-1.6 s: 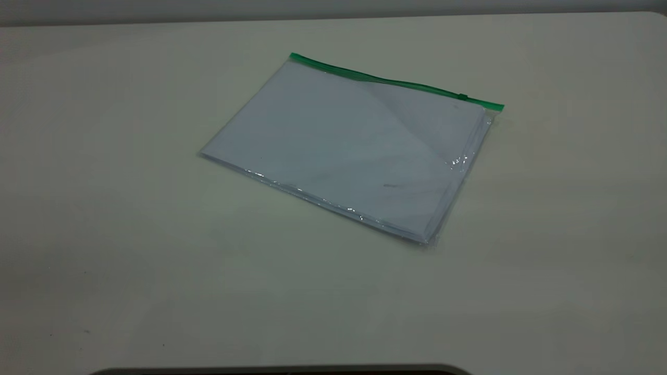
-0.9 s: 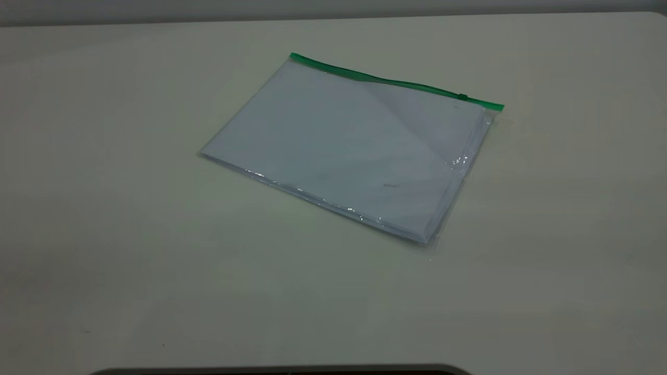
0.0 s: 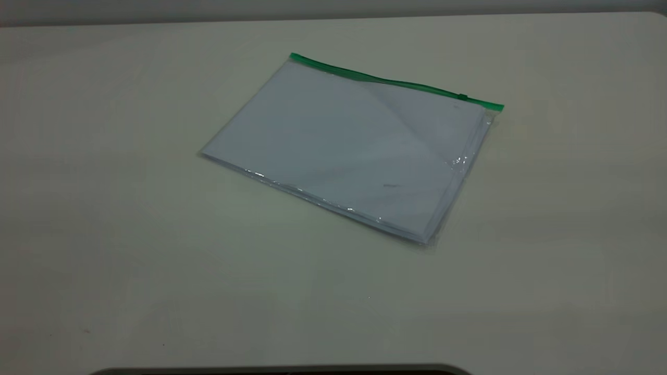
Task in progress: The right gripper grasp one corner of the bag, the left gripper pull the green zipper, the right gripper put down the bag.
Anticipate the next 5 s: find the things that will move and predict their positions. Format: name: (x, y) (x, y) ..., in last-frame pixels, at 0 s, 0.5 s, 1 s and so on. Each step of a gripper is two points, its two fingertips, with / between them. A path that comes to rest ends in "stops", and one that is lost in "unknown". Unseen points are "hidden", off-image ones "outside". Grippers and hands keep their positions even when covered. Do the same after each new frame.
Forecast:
clear plastic bag with green zipper: (357, 145) (357, 145) (357, 145) (357, 145) (357, 145) (357, 145) (357, 144) (356, 143) (347, 138) (312, 151) (271, 166)
robot's left gripper: outside outside outside outside (17, 3)/(69, 3) outside outside outside (61, 2)/(104, 12) outside/(213, 8) (272, 10)/(282, 31)
robot's right gripper: outside outside outside (520, 63)/(556, 69) (501, 75)/(523, 87) (491, 108)/(511, 116) (481, 118)/(499, 126) (447, 124)/(461, 132) (436, 116)/(436, 117) (396, 113)/(396, 113) (349, 108)/(350, 107)

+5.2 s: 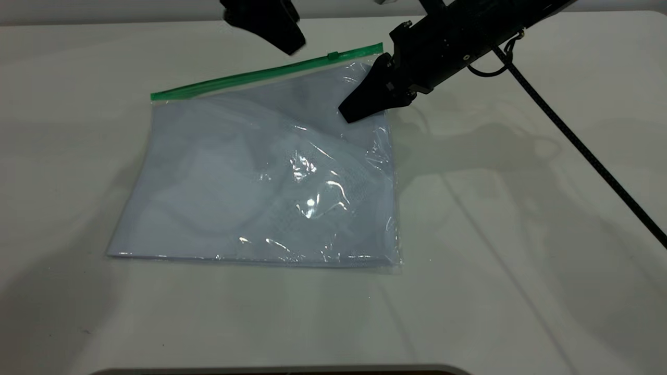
clear plastic bag with green zipper: (267, 169) (266, 169) (266, 170) (266, 170) (273, 169) (312, 150) (345, 130) (356, 125) (364, 150) stops
robot's left gripper: (298, 24)/(304, 49) (324, 36)/(328, 65) (339, 53)/(342, 81) (341, 63)/(341, 71) (334, 70)/(335, 73) (295, 64)/(296, 67) (228, 73)/(229, 74) (205, 74)/(206, 77) (193, 68)/(208, 80) outside outside
robot's right gripper: (345, 113)/(345, 112) (343, 114)/(344, 113) (343, 114)/(344, 113) (343, 114)/(344, 114) (348, 110)/(349, 110) (391, 73)/(392, 73) (427, 50)/(428, 50) (436, 48)/(438, 49) (447, 45)/(469, 50) outside outside

